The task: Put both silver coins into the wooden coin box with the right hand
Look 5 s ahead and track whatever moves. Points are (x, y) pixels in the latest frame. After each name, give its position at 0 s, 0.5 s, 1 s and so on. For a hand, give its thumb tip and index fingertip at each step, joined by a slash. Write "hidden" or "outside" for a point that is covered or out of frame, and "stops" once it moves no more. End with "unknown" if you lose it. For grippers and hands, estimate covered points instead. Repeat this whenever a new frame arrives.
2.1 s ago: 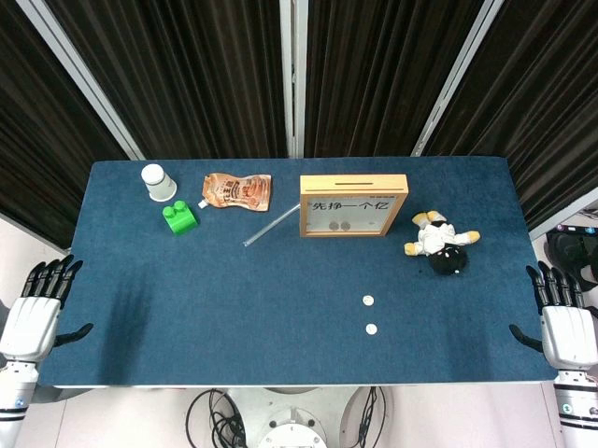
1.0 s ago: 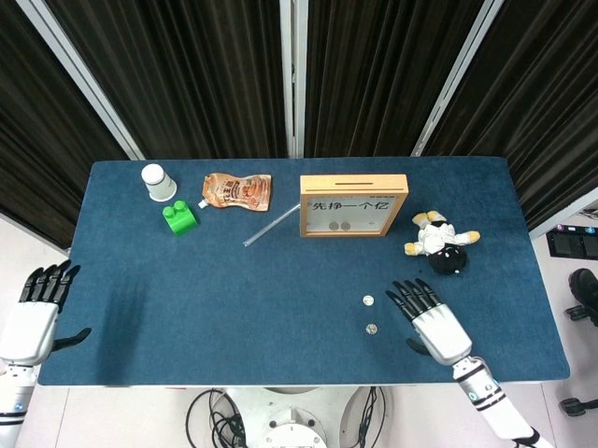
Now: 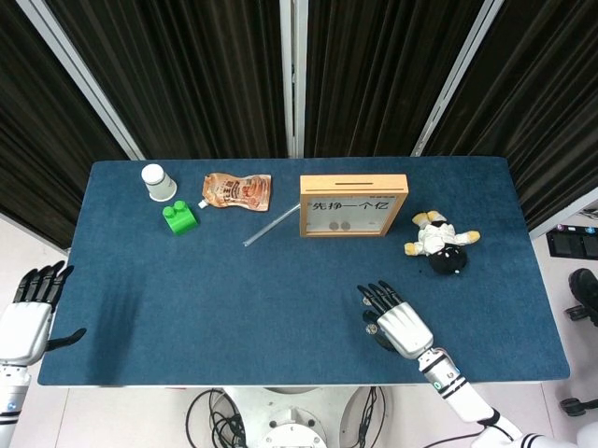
right robot hand: (373, 332)/(364, 318) (374, 332)/(367, 321) (377, 333)/(368, 322) (377, 334)/(368, 323) (376, 332)/(367, 324) (373, 330)/(366, 323) (370, 330)/(365, 320) (369, 330)/(364, 320) (367, 327)/(363, 319) (369, 320)/(365, 313) (369, 270)/(367, 264)

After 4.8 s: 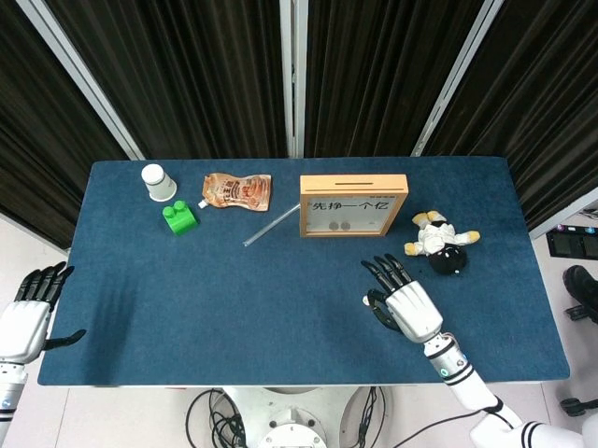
silver coin: hidden (363, 213) (356, 182) (359, 181) (359, 183) hidden hidden (341, 223) stops
right robot hand: (373, 306)/(370, 301) (364, 216)/(363, 209) (356, 186)/(355, 178) (359, 184)/(358, 178) (359, 186)/(358, 179) (359, 187)/(358, 180) (359, 188)/(361, 166) (359, 189)/(364, 153) (381, 208)/(375, 167) (429, 286)/(418, 240) (421, 315)/(403, 276)

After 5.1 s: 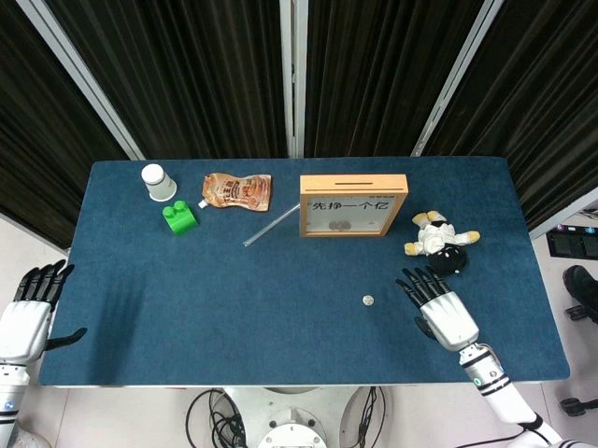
silver coin: (368, 301) (368, 301) (368, 301) (368, 301) (369, 301) (370, 301) hidden (372, 301) (372, 301) (374, 299) (374, 279)
right robot hand: (417, 317)/(396, 280) (392, 313)/(380, 297) (381, 313)/(370, 296) (378, 312)/(364, 296) (378, 310)/(365, 296) (376, 306)/(367, 297) (374, 302)/(368, 296) (373, 302)/(369, 296) (374, 302)/(369, 295) (375, 301)/(371, 294) (377, 281)/(373, 274)

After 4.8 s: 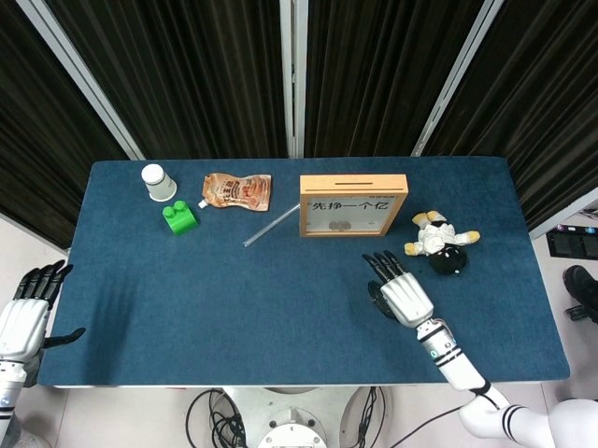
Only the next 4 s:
silver coin: (375, 298) (374, 250) (371, 185) (363, 181) (358, 182) (359, 183) (357, 202) (361, 220) (371, 220)
right robot hand: (377, 300)/(372, 293) (377, 253)/(376, 245) (375, 188)/(373, 181) (365, 184)/(363, 178) (359, 185)/(358, 178) (360, 186)/(358, 179) (361, 187)/(362, 161) (384, 200)/(384, 152) (419, 218)/(412, 164)

